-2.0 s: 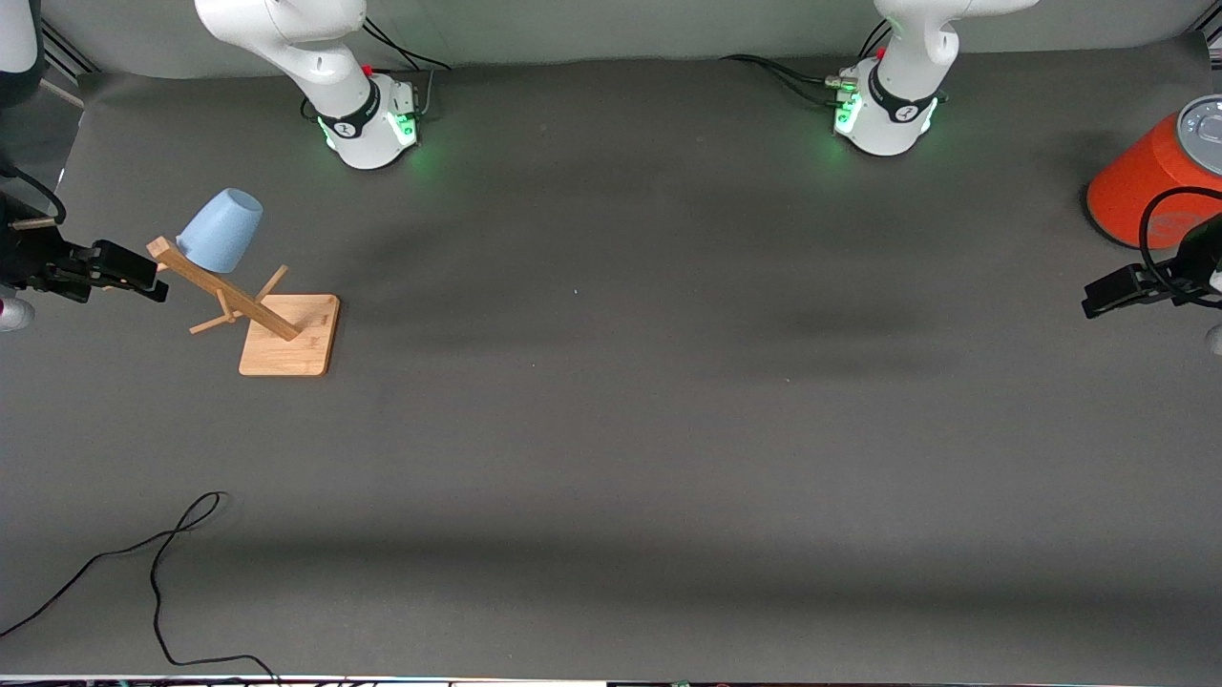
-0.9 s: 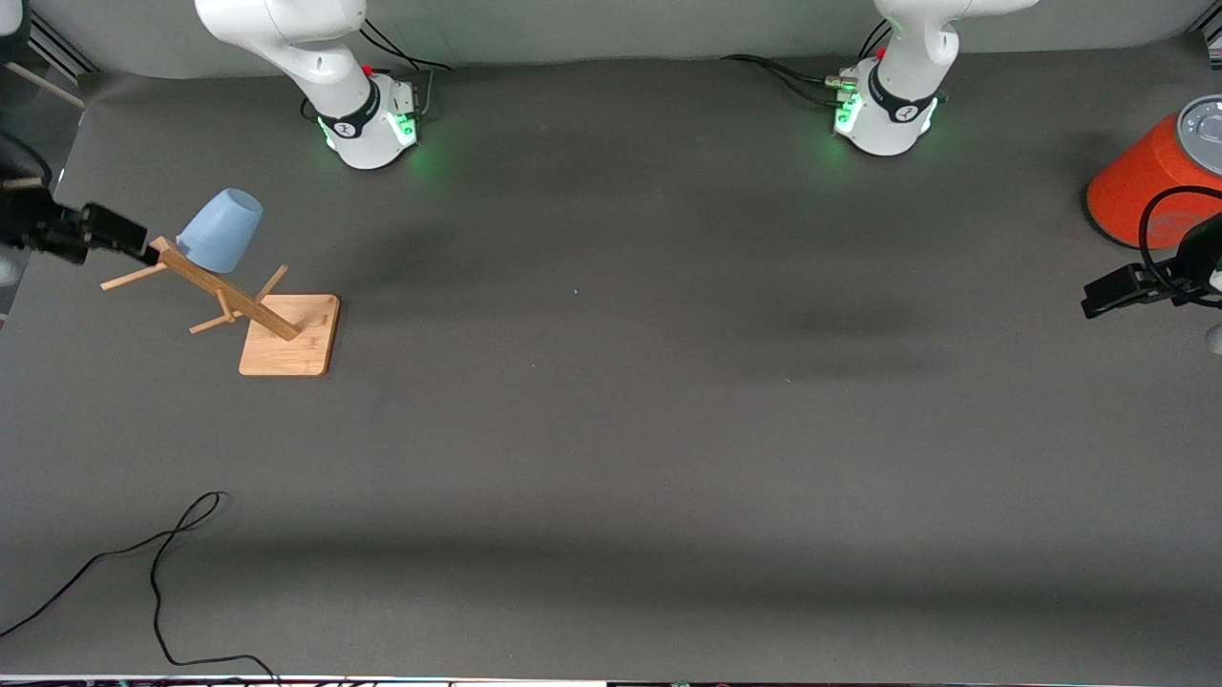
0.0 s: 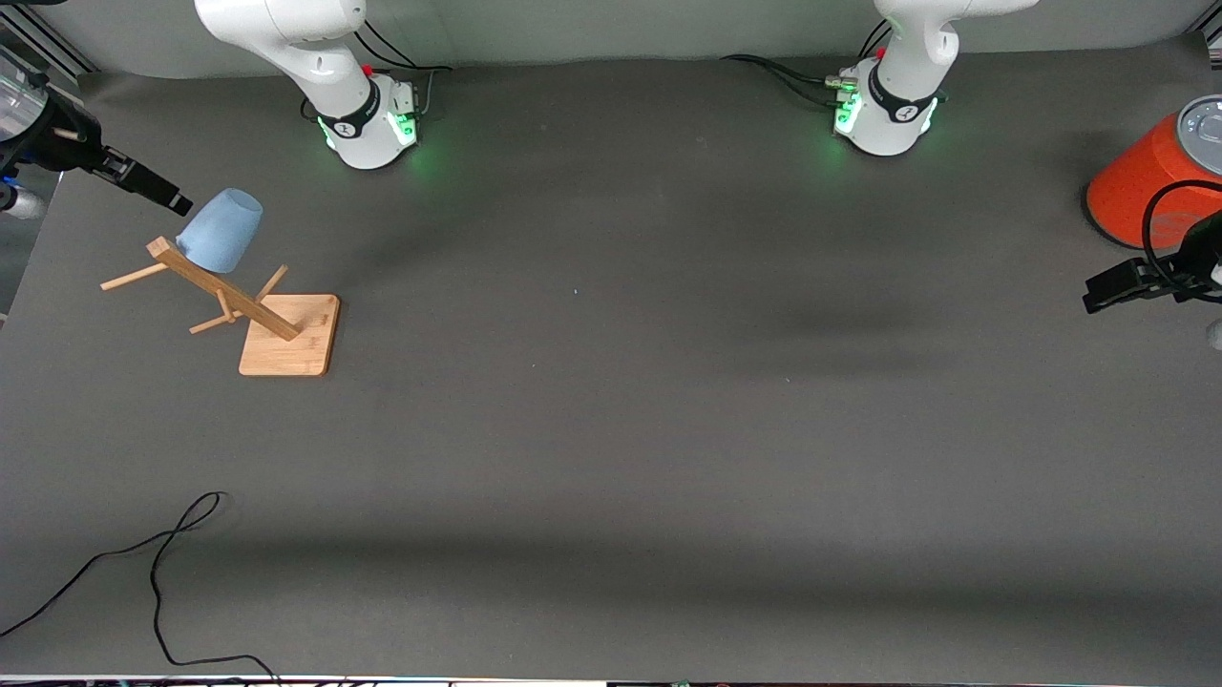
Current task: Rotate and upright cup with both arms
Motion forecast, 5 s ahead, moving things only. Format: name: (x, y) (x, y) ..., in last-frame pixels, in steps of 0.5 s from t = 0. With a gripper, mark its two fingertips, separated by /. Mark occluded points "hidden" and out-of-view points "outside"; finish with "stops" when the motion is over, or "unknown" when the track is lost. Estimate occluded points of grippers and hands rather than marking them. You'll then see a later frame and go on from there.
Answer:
light blue cup: (221, 229) (221, 229) (221, 229) (221, 229) (220, 227) (217, 199) (274, 162) (417, 163) (521, 221) (625, 279) (674, 314)
robot's left gripper: (1091, 305)/(1173, 295) (1091, 302)/(1173, 293) (1091, 302)/(1173, 292) (1101, 302)/(1183, 291) (1100, 300)/(1182, 289) (1100, 300)/(1182, 289) (1100, 300)/(1182, 289) (1097, 293)/(1181, 283) (1083, 268)/(1171, 261) (1095, 267)/(1188, 260) (1111, 282)/(1206, 275)
robot's right gripper: (137, 185)/(186, 209) (159, 186)/(196, 223) (192, 208)/(225, 244) (200, 215)/(233, 251) (205, 219)/(232, 250) (197, 192)/(226, 225) (257, 149)/(283, 188) (415, 145)/(437, 191) (580, 223)/(594, 272) (654, 275)/(660, 319) (663, 294)/(667, 334)

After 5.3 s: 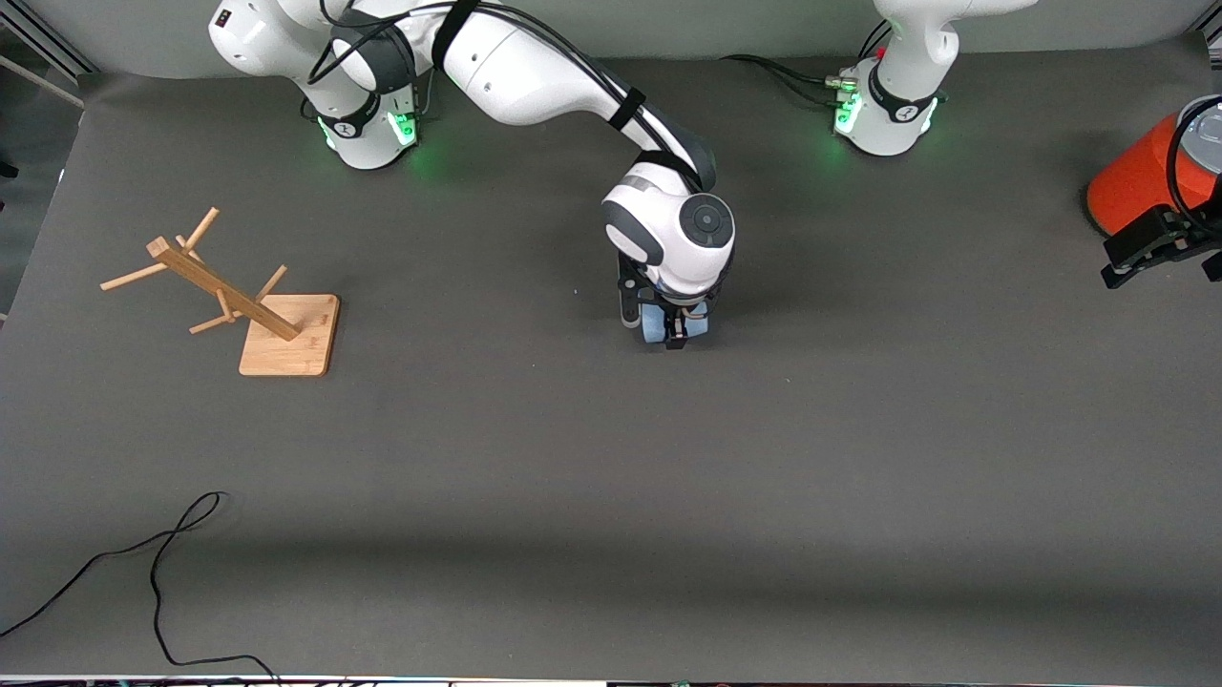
robot's left gripper: (1111, 281)/(1206, 274) (1086, 262)/(1180, 257) (1044, 237)/(1136, 237) (1042, 240)/(1133, 240) (1019, 236)/(1110, 236) (836, 255)/(917, 246) (641, 263)/(706, 250) (579, 300)/(633, 292) (611, 319)/(653, 324) (635, 312)/(667, 326) (657, 317)/(679, 331)
robot's right gripper: (664, 301)/(667, 339) (666, 300)/(669, 346) (666, 277)/(670, 327) (565, 236)/(585, 296) (370, 239)/(416, 294) (178, 266)/(233, 300) (90, 302)/(159, 309) (75, 315)/(149, 316) stops

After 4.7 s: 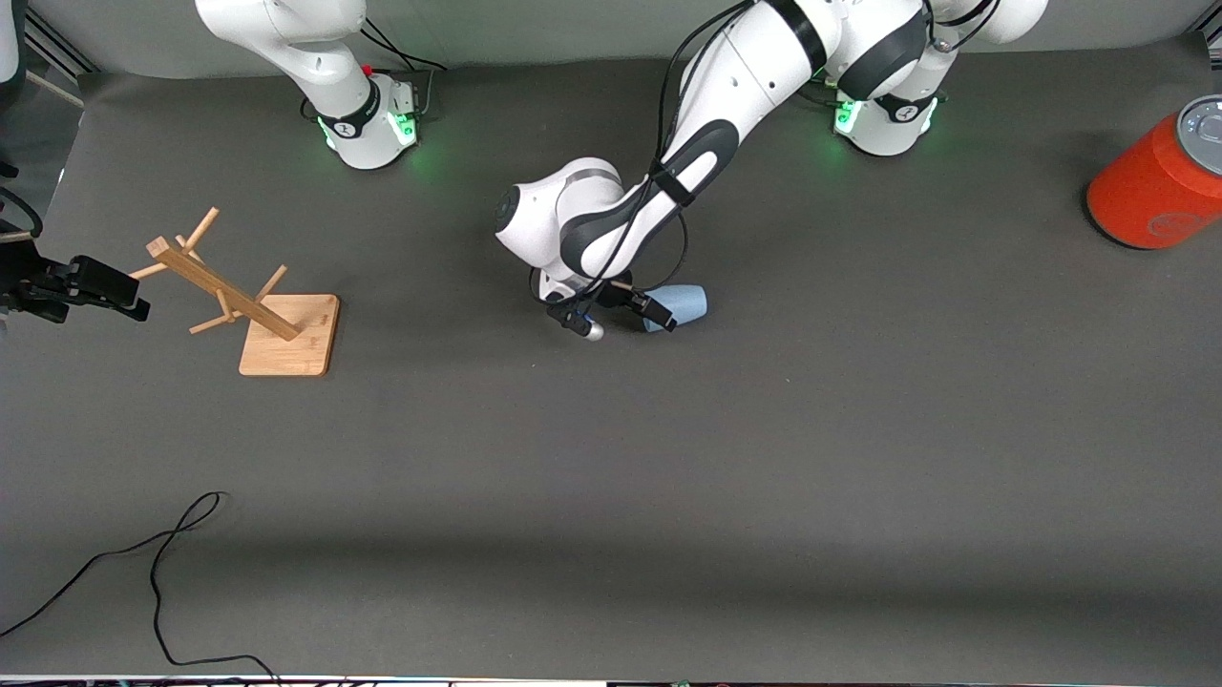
light blue cup: (674, 307) (678, 309) (691, 309) (702, 295) (727, 276) (709, 275) (691, 311) (692, 359) (682, 367) stops
robot's left gripper: (641, 310)/(672, 325) (670, 327)/(684, 337) (683, 333)/(684, 334) (696, 321)/(699, 322) (758, 292)/(762, 291) (745, 273)/(749, 271) (726, 311)/(729, 310) (714, 356)/(716, 354) (702, 362)/(704, 360) (695, 370)/(700, 366) (663, 376)/(708, 348)

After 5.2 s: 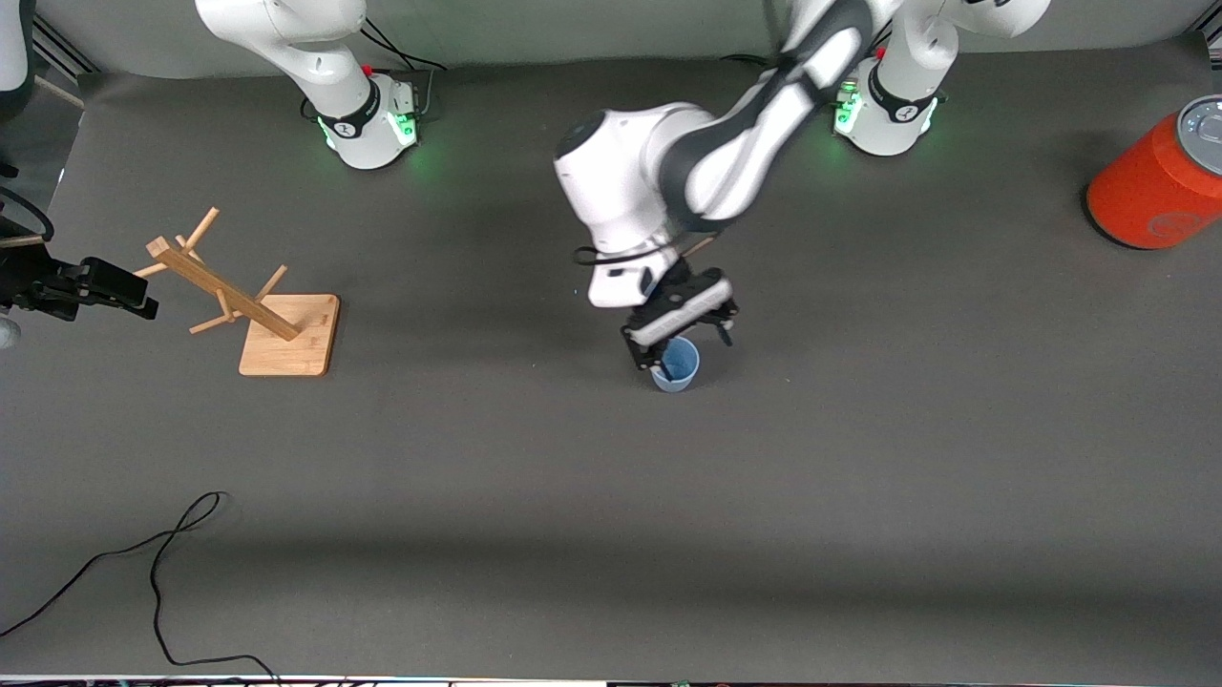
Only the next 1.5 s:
robot's left gripper: (670, 376)/(724, 344) (813, 368)/(883, 340) (989, 313)/(1072, 303) (1067, 287)/(1150, 278)

